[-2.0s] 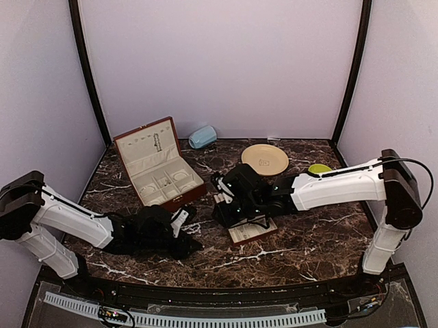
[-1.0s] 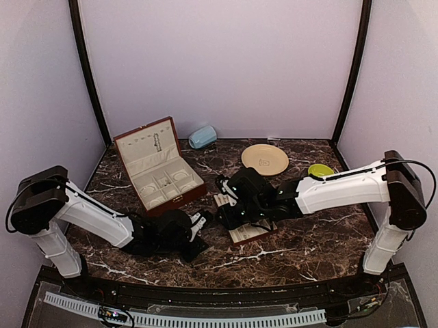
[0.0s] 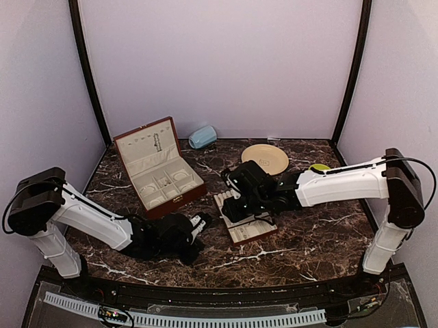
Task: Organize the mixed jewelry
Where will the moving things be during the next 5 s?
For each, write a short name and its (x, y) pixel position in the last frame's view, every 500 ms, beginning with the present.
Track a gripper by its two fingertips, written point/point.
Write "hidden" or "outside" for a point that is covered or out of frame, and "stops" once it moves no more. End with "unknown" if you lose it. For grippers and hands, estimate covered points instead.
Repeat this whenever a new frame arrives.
robot's left gripper: (202, 244)/(204, 246) (196, 226)/(197, 227) (188, 225)/(190, 226) (187, 224)/(188, 225) (186, 222)/(187, 223) (193, 217)/(195, 217) (220, 201)/(222, 202) (221, 203)/(223, 203) (220, 202)/(222, 203) (219, 201)/(225, 203) (209, 192)/(216, 194)
robot's right gripper: (223, 211)/(231, 208) (218, 215)/(226, 210) (217, 220)/(223, 215) (220, 218)/(222, 216) (222, 215)/(222, 215) (222, 193)/(222, 193) stops

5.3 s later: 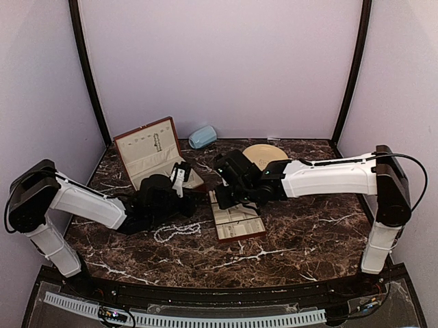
cream ring and earring tray: (237, 215) (238, 214) (239, 213) (240, 209) (241, 202) (242, 198) stops
white pearl necklace: (177, 232) (177, 232) (177, 232) (177, 232) (177, 232) (177, 232) (177, 232) (177, 232) (177, 232) (178, 231) (195, 228)
robot's left gripper: (195, 191)/(203, 194) (183, 185)/(194, 187) (170, 183)/(182, 184) (160, 180)/(173, 180) (138, 178)/(151, 176) (126, 190)/(138, 184) (135, 205)/(147, 199) (138, 202)/(146, 198) (139, 201)/(146, 198) (139, 200)/(145, 197) (142, 198)/(148, 197)
robot's right gripper: (222, 193)/(222, 193) (209, 206)/(218, 203) (202, 224)/(227, 210) (217, 235)/(240, 217) (234, 229)/(257, 211) (236, 208)/(259, 194) (208, 209)/(227, 197) (198, 220)/(206, 214) (194, 226)/(200, 222) (198, 222)/(198, 222) (216, 214)/(216, 213)

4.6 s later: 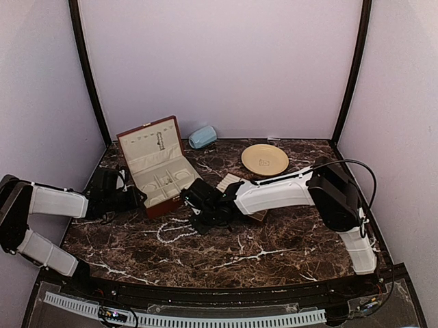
brown jewelry box with cream lining: (161, 169) (170, 171) (189, 181) (205, 193) (210, 199) stops
cream ring and earring tray: (243, 198) (246, 199) (258, 200) (271, 202) (278, 203) stops
white pearl necklace: (179, 231) (206, 223) (233, 202) (235, 183) (231, 177) (228, 178) (227, 182) stops
robot's left gripper: (140, 199)/(146, 197) (144, 199)/(150, 198) (157, 210)/(161, 210) (173, 221)/(178, 223) (161, 206)/(175, 215) (190, 183)/(199, 198) (193, 173)/(199, 191) (197, 174)/(203, 192) (200, 177)/(205, 194) (201, 180)/(206, 196) (206, 176)/(211, 194)
robot's right gripper: (199, 221)/(200, 221) (222, 204)/(222, 204) (238, 180)/(238, 180) (238, 160)/(238, 160) (233, 154)/(233, 153) (232, 157)/(232, 157) (232, 158)/(232, 158) stops

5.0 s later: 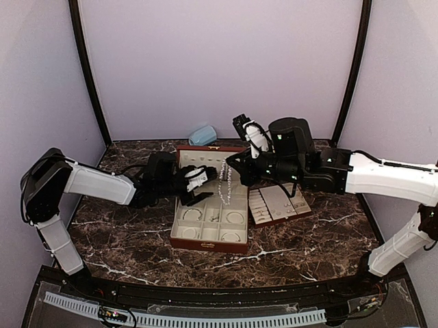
white pearl necklace: (225, 182) (227, 182) (228, 182) (228, 181) (226, 173) (224, 165) (225, 166) (226, 168) (225, 168) (223, 167) (220, 164)
robot's left gripper: (206, 175)/(211, 194) (210, 176)/(214, 193) (212, 180)/(216, 196) (210, 187)/(212, 196) (205, 188)/(207, 192) (204, 182)/(209, 195) (212, 174)/(217, 188) (213, 180)/(217, 194) (213, 186)/(215, 192) (213, 189)/(213, 190) (213, 190)/(213, 191)
robot's right gripper: (229, 160)/(229, 160) (231, 159)/(231, 159) (231, 159)/(232, 158) (232, 159)/(232, 158) (230, 154)/(230, 154) (225, 143)/(225, 143) (230, 144)/(231, 144) (229, 144)/(229, 144) (229, 146)/(230, 145) (225, 145)/(225, 145) (220, 143)/(221, 143)

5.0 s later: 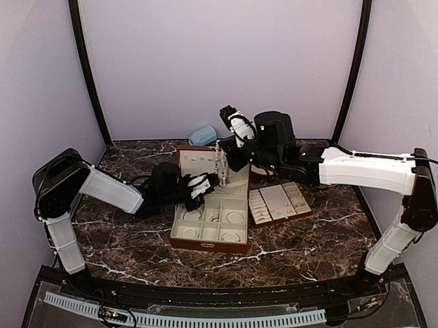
white pearl necklace: (220, 164) (213, 164) (210, 165) (210, 166) (211, 165) (212, 168) stops
robot's left gripper: (213, 190)/(213, 190) (212, 190)/(213, 191) (212, 191)/(213, 191) (212, 191)/(212, 192) (212, 191)/(212, 192) (212, 191)/(212, 192) (212, 191)/(212, 192) (212, 191)/(212, 192) (212, 191)/(212, 192) (210, 183)/(215, 193) (191, 160)/(200, 174)
robot's right gripper: (221, 143)/(221, 143) (214, 140)/(215, 140) (211, 148)/(211, 147) (214, 151)/(215, 150) (216, 150)/(216, 150) (219, 157)/(220, 156) (219, 156)/(219, 156) (217, 159)/(219, 156) (214, 162)/(219, 155) (213, 154)/(222, 144) (233, 148)/(245, 139)

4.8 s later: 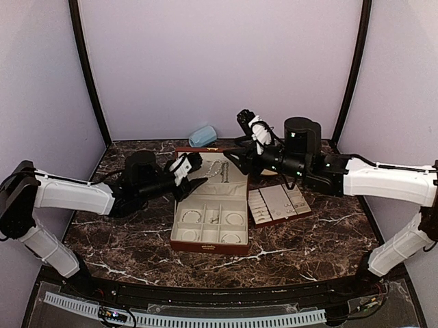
cream ring and earring tray: (279, 204) (279, 204) (279, 204) (279, 204) (279, 204) (277, 201) (284, 200) (269, 204) (247, 210) (225, 215) (214, 219)
robot's left gripper: (200, 168)/(207, 179) (149, 145)/(163, 153) (116, 154)/(132, 155) (113, 152)/(130, 153) (114, 153)/(131, 154) (115, 154)/(132, 155) stops
robot's right gripper: (225, 152)/(235, 141) (268, 157)/(282, 155) (305, 178)/(316, 180) (304, 197)/(311, 198) (301, 194)/(304, 194) (302, 194)/(302, 194) (312, 194)/(313, 194) (327, 195)/(328, 195) (300, 213)/(301, 214) (262, 215)/(263, 215) (244, 214)/(245, 214)

